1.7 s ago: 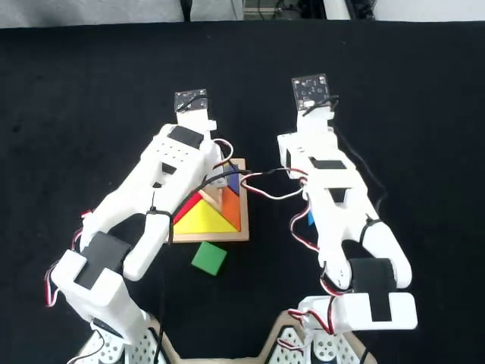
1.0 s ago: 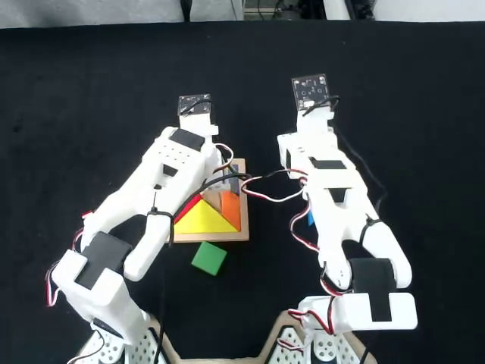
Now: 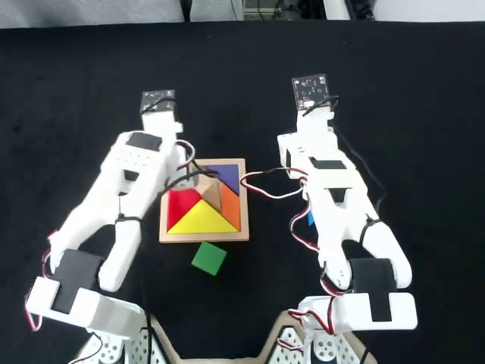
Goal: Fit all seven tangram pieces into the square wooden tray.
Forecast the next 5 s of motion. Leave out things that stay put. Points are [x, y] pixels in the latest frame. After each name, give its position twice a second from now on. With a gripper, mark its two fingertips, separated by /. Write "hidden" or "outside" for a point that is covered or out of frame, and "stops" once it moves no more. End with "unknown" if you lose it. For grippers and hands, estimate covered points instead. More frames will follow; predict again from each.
left gripper: [168, 174]/[198, 167] [178, 178]/[202, 173] [188, 183]/[206, 180] [199, 187]/[211, 187] [200, 190]/[212, 190] [202, 193]/[214, 193] [204, 192]/[216, 192] [210, 194]/[221, 194] [198, 175]/[210, 175] [132, 165]/[144, 162] [75, 183]/[86, 178]
right gripper: [305, 166]/[315, 165] [305, 166]/[315, 165] [305, 166]/[315, 165] [305, 166]/[315, 165] [305, 166]/[315, 165] [305, 166]/[315, 165] [305, 166]/[315, 165] [305, 166]/[315, 165] [305, 166]/[315, 165] [293, 168]/[303, 165] [251, 200]/[260, 193]

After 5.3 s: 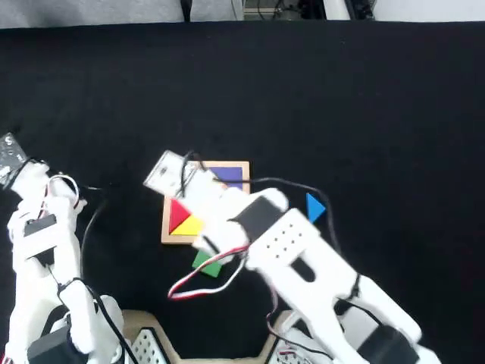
green square piece: [209, 260] hidden hidden hidden hidden hidden hidden hidden hidden hidden [207, 270]
right gripper: [216, 231]/[223, 222] [201, 255]/[211, 240] [198, 260]/[211, 239] [198, 263]/[213, 239] [199, 266]/[214, 241] [200, 270]/[216, 244] [201, 274]/[217, 246] [199, 276]/[216, 249] [197, 279]/[214, 253] [196, 276]/[212, 250] [198, 280]/[213, 255]

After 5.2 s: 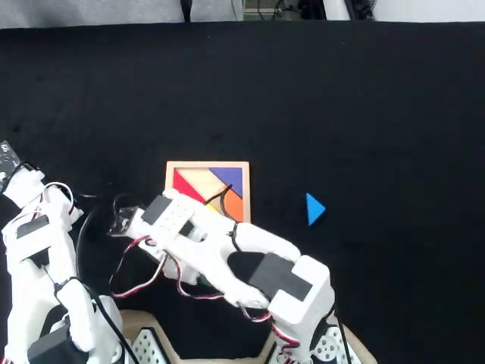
green square piece: [207, 270] [206, 265] hidden [214, 181] [214, 181] [213, 178] [209, 180] stops
right gripper: [199, 281]/[214, 257] [198, 259]/[215, 236] [201, 190]/[222, 171] [203, 190]/[224, 171] [203, 190]/[223, 171] [203, 187]/[223, 169] [199, 189]/[219, 171] [199, 190]/[218, 171] [195, 190]/[218, 171] [194, 179]/[211, 165] [192, 179]/[209, 165]

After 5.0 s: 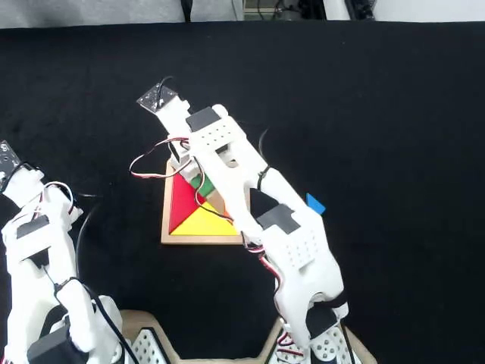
left gripper: [45, 212]/[55, 206] [45, 212]/[55, 206] [45, 212]/[55, 206] [45, 212]/[55, 206] [45, 212]/[55, 206] [45, 212]/[55, 206] [52, 210]/[62, 205] [72, 205]/[82, 202] [91, 201]/[102, 200] [100, 200]/[111, 200] [101, 202]/[113, 202]
right gripper: [192, 179]/[209, 165] [192, 179]/[209, 166] [192, 179]/[209, 166] [192, 180]/[209, 166] [192, 177]/[209, 163] [192, 174]/[209, 160] [207, 175]/[226, 162] [246, 181]/[266, 172] [284, 187]/[307, 181] [299, 193]/[324, 188] [299, 198]/[324, 193]

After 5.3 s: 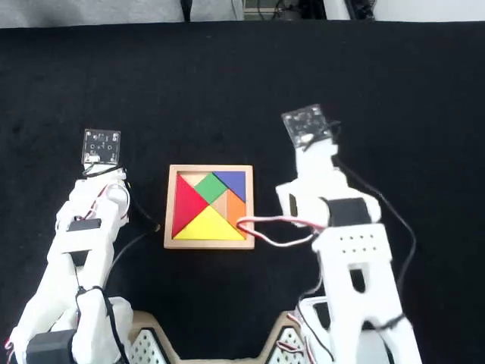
right gripper: [299, 201]/[324, 196] [299, 204]/[324, 200] [299, 206]/[324, 203] [299, 209]/[324, 206] [299, 210]/[324, 208] [299, 212]/[324, 209] [305, 208]/[325, 206] [306, 208]/[324, 204] [306, 209]/[322, 204] [305, 210]/[321, 205] [302, 209]/[318, 206]

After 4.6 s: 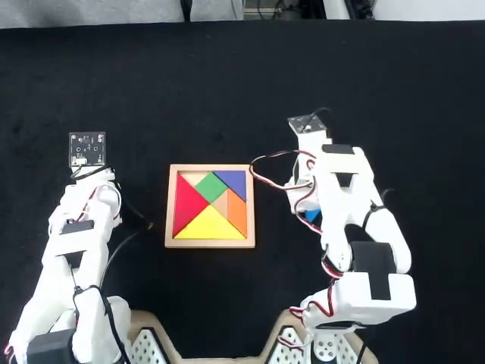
small blue triangle: [311, 212] [305, 213] [302, 205] [236, 179] [225, 187] [214, 194] [210, 197] [210, 197] [210, 197] [210, 197] hidden
left gripper: [93, 205]/[105, 205] [93, 205]/[105, 205] [93, 205]/[105, 205] [93, 205]/[105, 205] [94, 205]/[105, 205] [94, 205]/[105, 205] [98, 204]/[110, 203] [116, 174]/[145, 171] [154, 167]/[192, 172] [177, 179]/[207, 184] [193, 196]/[216, 200]
right gripper: [305, 210]/[321, 206] [302, 209]/[318, 206] [299, 201]/[315, 197] [231, 177]/[248, 171] [229, 175]/[247, 168] [227, 174]/[245, 166] [249, 169]/[268, 164] [283, 160]/[302, 159] [289, 158]/[308, 157] stops

